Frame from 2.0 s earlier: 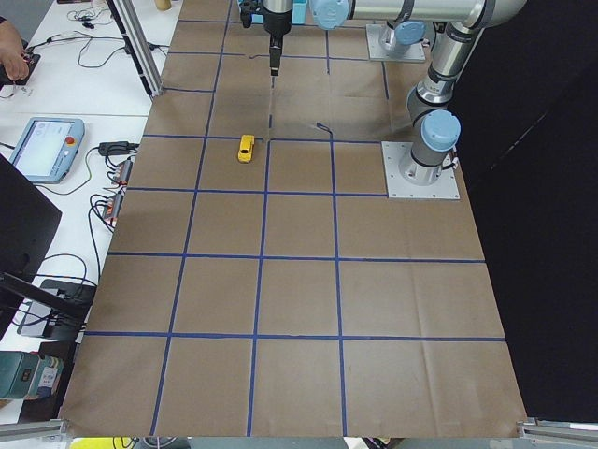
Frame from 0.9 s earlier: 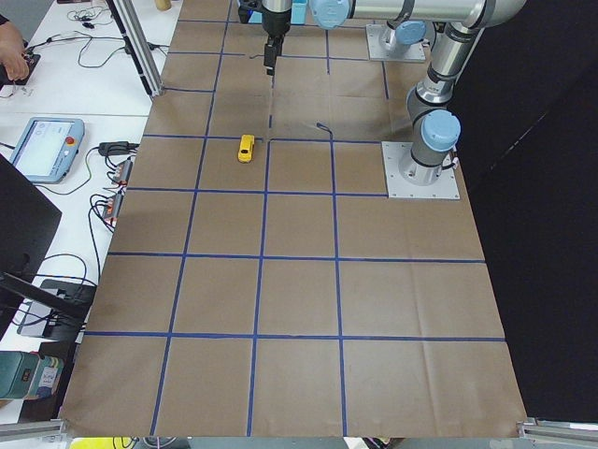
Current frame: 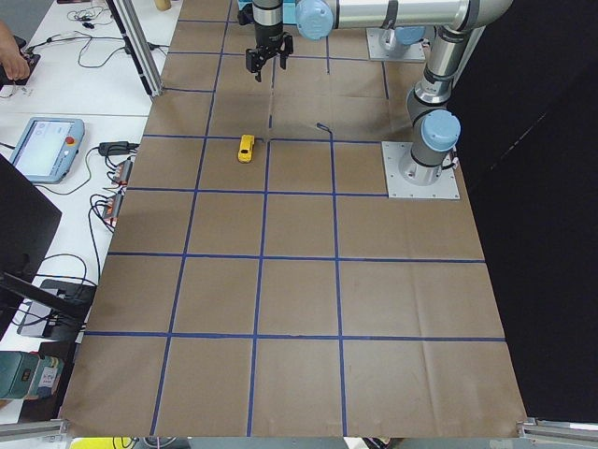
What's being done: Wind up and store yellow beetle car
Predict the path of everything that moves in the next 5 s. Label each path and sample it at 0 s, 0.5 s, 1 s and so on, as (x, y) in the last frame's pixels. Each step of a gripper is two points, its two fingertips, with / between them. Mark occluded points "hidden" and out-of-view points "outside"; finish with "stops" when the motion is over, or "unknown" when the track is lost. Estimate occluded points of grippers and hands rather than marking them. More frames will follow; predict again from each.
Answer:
yellow beetle toy car: (246, 148) (246, 148) (246, 148) (246, 148) (246, 148) (245, 148) (245, 148) (244, 140) (243, 133) (246, 137) (248, 140)
robot's left gripper: (259, 81)/(282, 70) (250, 95)/(276, 92) (237, 109)/(262, 112) (234, 126)/(257, 128) (234, 138)/(258, 139) (235, 142)/(258, 143) (239, 147)/(254, 148) (237, 144)/(248, 145) (240, 131)/(251, 132) (244, 136)/(255, 136) (245, 138)/(256, 138)
robot's right gripper: outside outside outside outside outside outside outside outside (266, 1)/outside stops

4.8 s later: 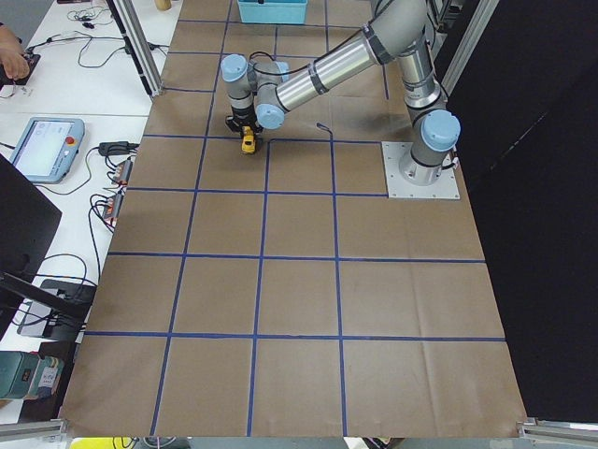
robot's right gripper: (266, 4)/outside (265, 4)/outside (265, 4)/outside (265, 2)/outside outside outside outside stops

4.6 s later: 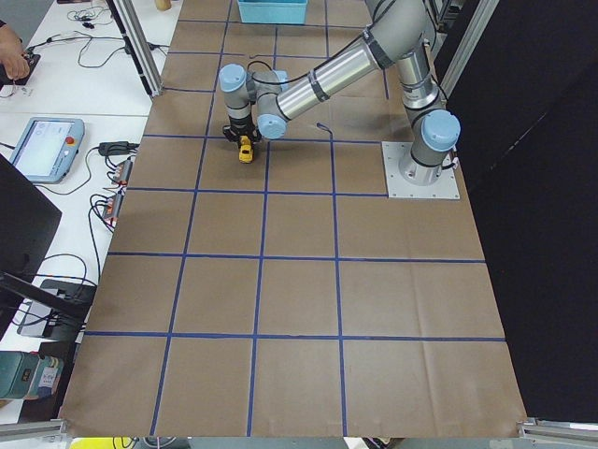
yellow beetle toy car: (245, 149) (244, 151) (244, 153) (244, 156) (243, 159) (243, 162) (242, 165) (242, 168) (242, 171) (241, 175) (241, 178)
robot's left gripper: (242, 147)/(253, 147) (241, 149)/(252, 149) (241, 151)/(252, 151) (240, 154)/(252, 154) (240, 157)/(251, 157) (239, 160)/(251, 160) (238, 164)/(250, 164) (238, 166)/(249, 166) (237, 169)/(249, 169) (237, 171)/(249, 171) (237, 174)/(249, 174)

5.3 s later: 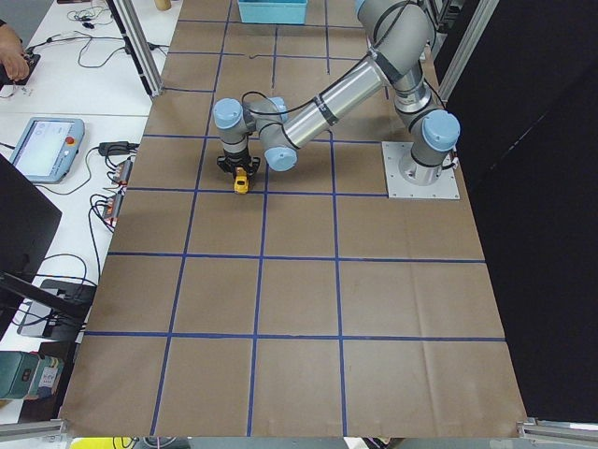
yellow beetle toy car: (241, 180) (241, 182) (240, 184) (240, 186) (240, 189) (239, 191) (239, 192) (239, 194) (239, 196) stops
robot's left gripper: (237, 177)/(249, 177) (237, 180)/(249, 180) (236, 181)/(248, 181) (236, 181)/(248, 182) (235, 186)/(248, 186) (235, 187)/(247, 188) (235, 188)/(247, 188) (235, 190)/(247, 191) (235, 193)/(247, 193) stops

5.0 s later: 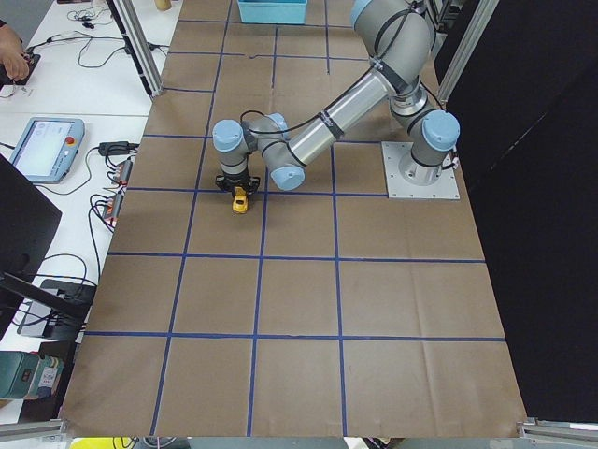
yellow beetle toy car: (240, 199) (240, 201) (240, 203) (241, 205) (241, 206) (241, 207) (242, 204) (244, 191) (246, 178) (248, 162) (252, 132)
robot's left gripper: (236, 195)/(248, 196) (236, 198)/(248, 199) (236, 199)/(248, 200) (236, 200)/(248, 200) (237, 203)/(249, 203) (237, 203)/(250, 204) (230, 198)/(255, 199) (235, 165)/(260, 161) (249, 119)/(271, 108) (273, 79)/(284, 63) (275, 75)/(280, 58)

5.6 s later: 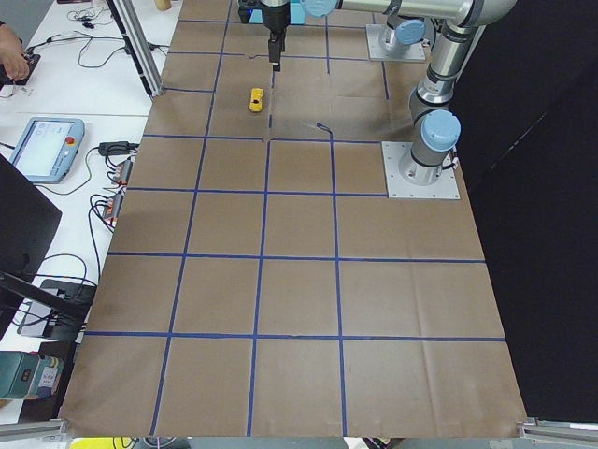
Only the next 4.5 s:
yellow beetle toy car: (256, 99) (258, 84) (260, 68) stops
robot's right gripper: outside outside outside outside outside outside (276, 4)/(254, 0) (272, 26)/(251, 24) (271, 48)/(251, 46) (269, 59)/(249, 57)

